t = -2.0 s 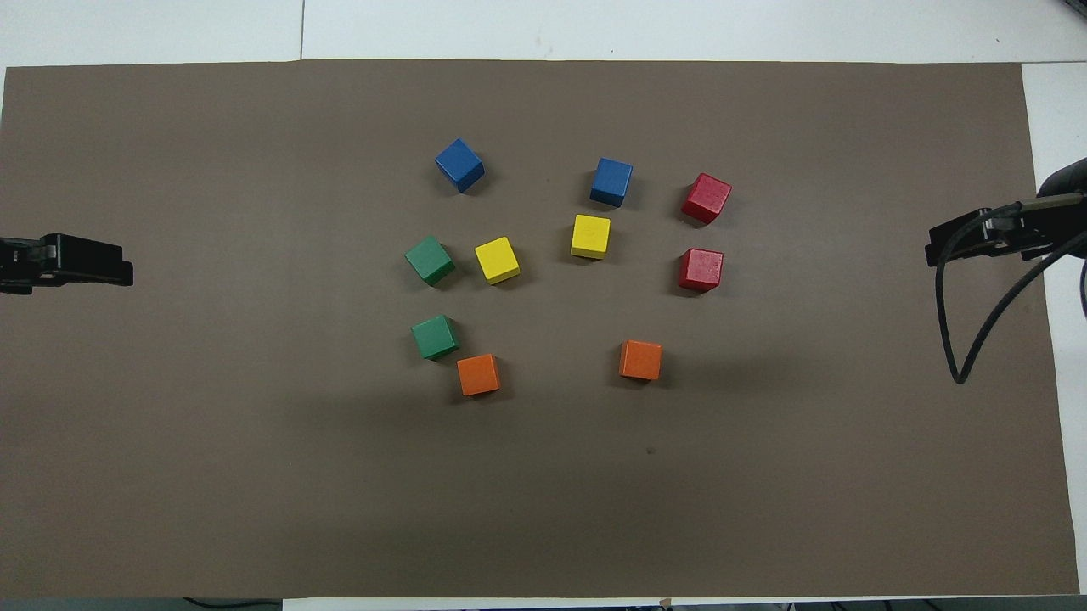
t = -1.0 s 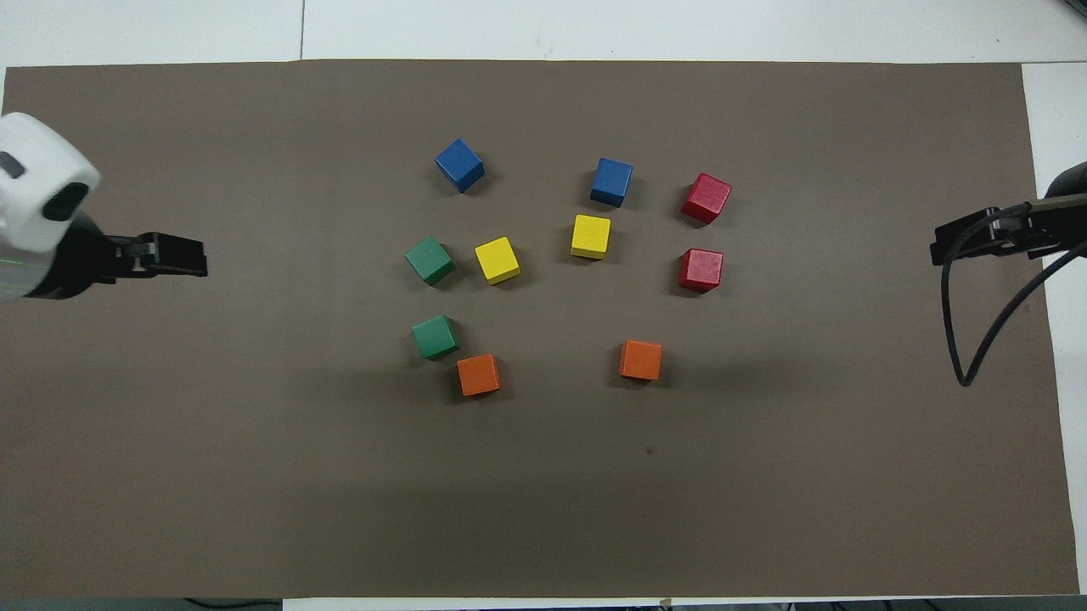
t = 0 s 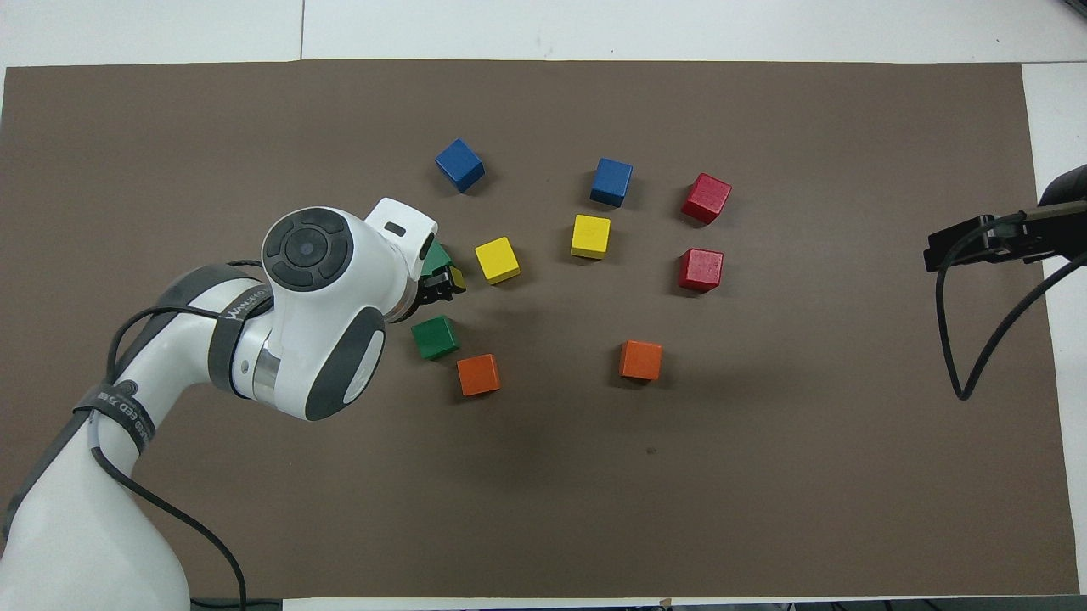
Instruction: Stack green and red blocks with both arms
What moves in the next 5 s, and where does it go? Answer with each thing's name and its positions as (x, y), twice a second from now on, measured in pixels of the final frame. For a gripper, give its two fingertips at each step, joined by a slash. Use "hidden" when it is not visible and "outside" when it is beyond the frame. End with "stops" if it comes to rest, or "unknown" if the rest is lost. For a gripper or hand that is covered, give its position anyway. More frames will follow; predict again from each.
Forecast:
green block: (437, 336) (437, 337) (406, 331) (288, 298) (218, 282) (215, 280) (225, 280) (228, 278) (228, 278) hidden hidden
red block: (700, 270) (700, 270) (700, 270) (700, 270) (700, 270) (700, 270) (699, 270) (710, 267) (792, 256) (888, 266) (885, 271)
robot's left gripper: (441, 289)/(382, 309) (460, 317)/(403, 336) (456, 318)/(410, 336) (340, 289)/(303, 296) (220, 268)/(184, 265) (233, 269)/(199, 265) (239, 265)/(187, 261) (387, 199)/(322, 220) (433, 210)/(379, 241) (444, 229)/(393, 258) (437, 242)/(405, 263)
robot's right gripper: (1024, 252)/(933, 260) (955, 255)/(864, 261) (837, 261)/(759, 255) (762, 251)/(697, 239) (747, 253)/(687, 238) (729, 262)/(670, 250) (720, 263)/(670, 255) (713, 262)/(680, 257) (820, 248)/(783, 249) (903, 256)/(866, 258) (899, 259)/(864, 260)

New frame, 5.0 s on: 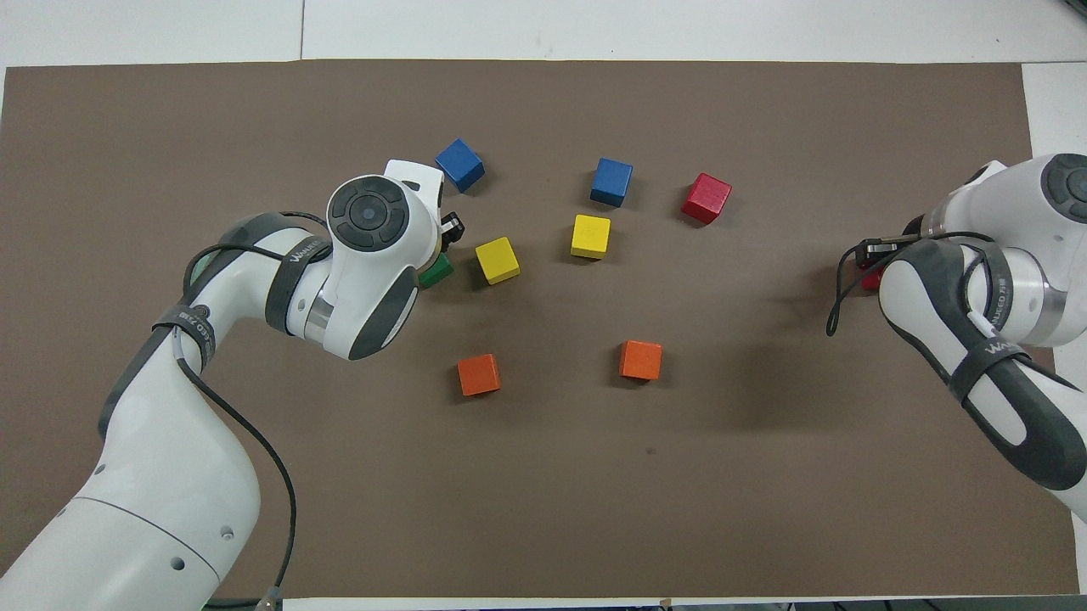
green block: (430, 265) (333, 260) (177, 276) (189, 271) (197, 268) stops
red block: (707, 197) (707, 197) (707, 197) (707, 197) hidden hidden hidden hidden (910, 265) stops
robot's left gripper: (437, 242)/(405, 263) (334, 235)/(296, 246) (194, 263)/(155, 259) (214, 260)/(177, 253) (219, 260)/(183, 251) (222, 263)/(185, 253) (229, 268)/(170, 252) (179, 254)/(105, 244) (160, 276)/(80, 269) (165, 278)/(85, 276) (160, 283)/(79, 281)
robot's right gripper: (899, 259)/(864, 260) (928, 258)/(870, 257) (928, 216)/(860, 220) (793, 191)/(729, 177) (746, 179)/(689, 159) (736, 194)/(681, 176) (722, 198)/(690, 187) (814, 193)/(778, 192) (906, 240)/(869, 248) (926, 246)/(890, 255) (927, 242)/(881, 252)

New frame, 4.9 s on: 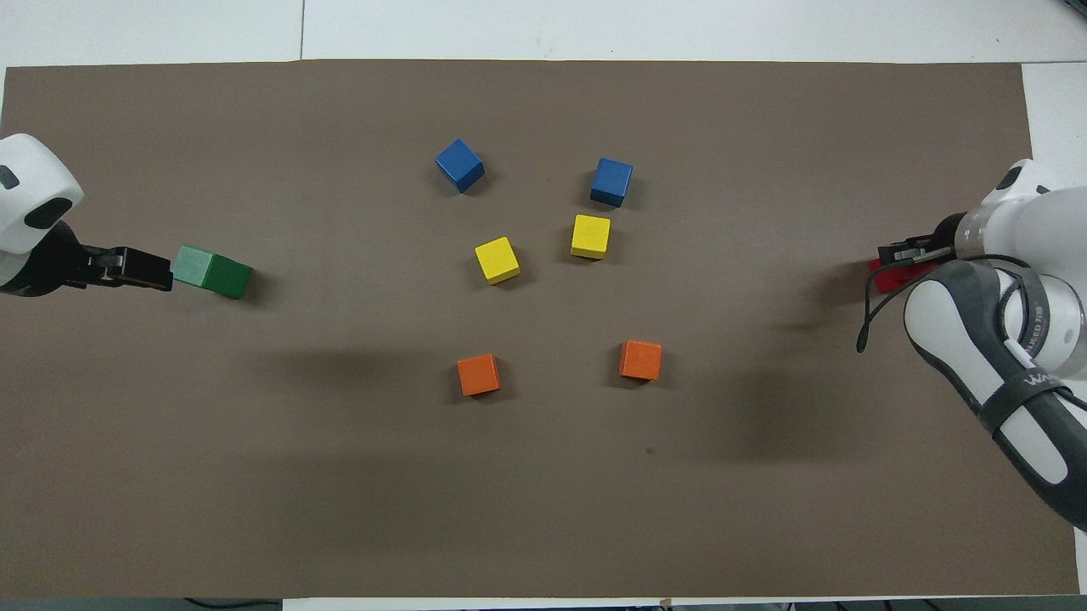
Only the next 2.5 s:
robot's left gripper: (161, 278)/(80, 277) (162, 284)/(81, 282) (121, 274)/(31, 271) stops
robot's right gripper: (922, 243)/(885, 251) (937, 239)/(875, 253) (973, 220)/(903, 238) (1025, 245)/(942, 265) (1034, 274)/(946, 289) (1030, 273)/(942, 287)

